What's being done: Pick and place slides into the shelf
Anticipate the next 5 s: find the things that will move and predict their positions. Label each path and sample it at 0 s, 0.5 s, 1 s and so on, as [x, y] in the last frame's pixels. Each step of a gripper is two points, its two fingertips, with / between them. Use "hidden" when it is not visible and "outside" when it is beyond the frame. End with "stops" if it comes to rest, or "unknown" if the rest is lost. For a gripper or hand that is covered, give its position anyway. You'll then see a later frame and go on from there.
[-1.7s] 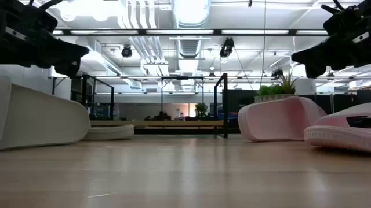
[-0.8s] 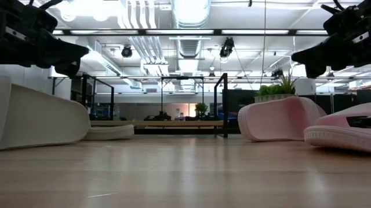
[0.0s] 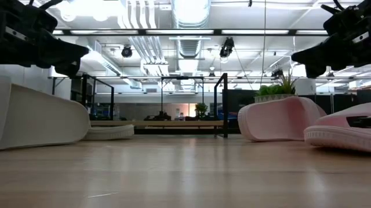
robot's left gripper: [85, 56]/[85, 56] [85, 56]/[85, 56] [85, 56]/[85, 56] [85, 56]/[85, 56] [85, 56]/[85, 56] [85, 56]/[85, 56] [85, 56]/[85, 56] [85, 56]/[85, 56] [85, 56]/[85, 56] [86, 50]/[86, 50] [88, 29]/[88, 29]
robot's right gripper: [292, 58]/[292, 58] [292, 58]/[292, 58] [292, 58]/[292, 58] [292, 58]/[292, 58] [292, 58]/[292, 58] [292, 58]/[292, 58] [292, 58]/[292, 58] [292, 58]/[292, 58] [292, 58]/[292, 58] [292, 58]/[292, 58] [290, 39]/[290, 39]

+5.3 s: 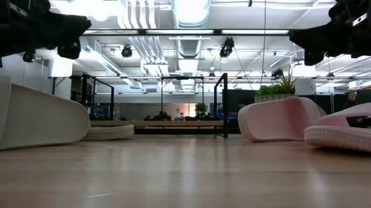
robot's left gripper: [92, 29]/[89, 26] [96, 25]/[88, 19] stops
robot's right gripper: [291, 37]/[289, 38] [296, 16]/[288, 26] [293, 40]/[290, 49] [297, 57]/[299, 67] [311, 78]/[317, 84] [306, 85]/[313, 89] [311, 85]/[313, 91] [314, 90]/[317, 95] [307, 93]/[314, 98] [302, 97]/[311, 102] [301, 101]/[310, 106]

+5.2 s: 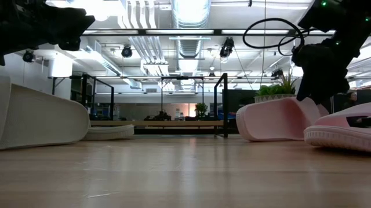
pink slide sandal: [283, 118] [280, 116] [277, 113] [269, 102] [246, 60] [227, 40] [214, 33] [210, 27] stops
robot's left gripper: [96, 24]/[89, 18] [96, 23]/[89, 18] [96, 23]/[89, 17] [96, 23]/[89, 17] [95, 21]/[89, 15] [103, 26]/[98, 20] [132, 28]/[126, 19] [147, 23]/[144, 15] [161, 24]/[159, 15] [169, 26]/[168, 19] [168, 21]/[168, 20]
robot's right gripper: [299, 100]/[306, 108] [301, 106]/[306, 110] [301, 108]/[301, 108] [283, 85]/[283, 86] [269, 36]/[269, 36] [251, 31]/[251, 31] [237, 16]/[237, 16] [236, 14]/[236, 14] stops

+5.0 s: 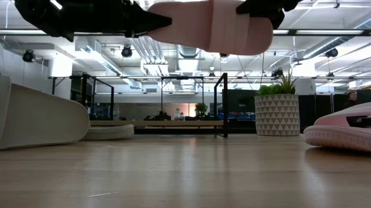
pink slide sandal: [210, 26] [210, 26] [201, 29] [185, 31] [177, 32] [173, 16] [173, 13] [174, 13] [174, 12] [173, 10] [171, 4]
robot's left gripper: [168, 21]/[168, 20] [168, 21]/[168, 21] [161, 22]/[160, 21] [148, 26]/[148, 24] [142, 30]/[141, 27] [136, 20]/[135, 17] [136, 18]/[135, 15] [137, 20]/[136, 16] [137, 20]/[136, 17] [137, 20]/[136, 17] [141, 21]/[135, 13]
robot's right gripper: [237, 13]/[237, 13] [237, 13]/[236, 14] [237, 12]/[236, 16] outside [238, 1]/outside outside [243, 12]/outside [230, 20]/outside [226, 21]/outside [223, 10]/[220, 0] outside

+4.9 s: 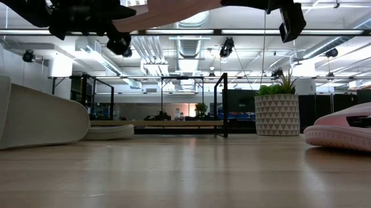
pink slide sandal: [170, 4] [174, 2] [193, 12] [200, 17] [201, 16] [202, 17] [202, 18] [200, 19] [197, 27] [201, 24] [206, 24]
robot's left gripper: [140, 22]/[135, 13] [143, 17]/[134, 6] [141, 12]/[133, 4] [148, 19]/[145, 25] [162, 27]/[163, 38] [174, 32]/[175, 44] [174, 37]/[175, 39] [172, 38]/[172, 40] [169, 47]/[169, 49] [172, 42]/[171, 45] [176, 45]/[176, 47]
robot's right gripper: [220, 0]/outside [224, 2]/[224, 0] [230, 0]/outside outside outside outside outside outside outside outside outside

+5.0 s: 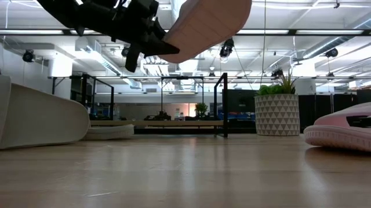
pink slide sandal: [206, 24] [208, 15] [208, 14] [209, 21] [207, 27] [200, 36] [197, 61] [199, 75] [201, 80] [203, 85] [205, 91]
robot's left gripper: [176, 45]/[176, 47] [179, 36]/[179, 38] [179, 34]/[179, 38] [172, 36]/[174, 44] [145, 34]/[146, 33] [129, 27]/[130, 21] [127, 29]/[129, 23] [128, 30]/[129, 24] [127, 31]/[128, 26] [125, 30]/[127, 24] [125, 29]/[126, 23]
robot's right gripper: outside outside outside outside [213, 7]/[213, 7] [205, 21]/[205, 21] [201, 52]/[201, 52] [202, 62]/[202, 62] [204, 66]/[204, 66] [204, 71]/[204, 71] [207, 78]/[207, 78]

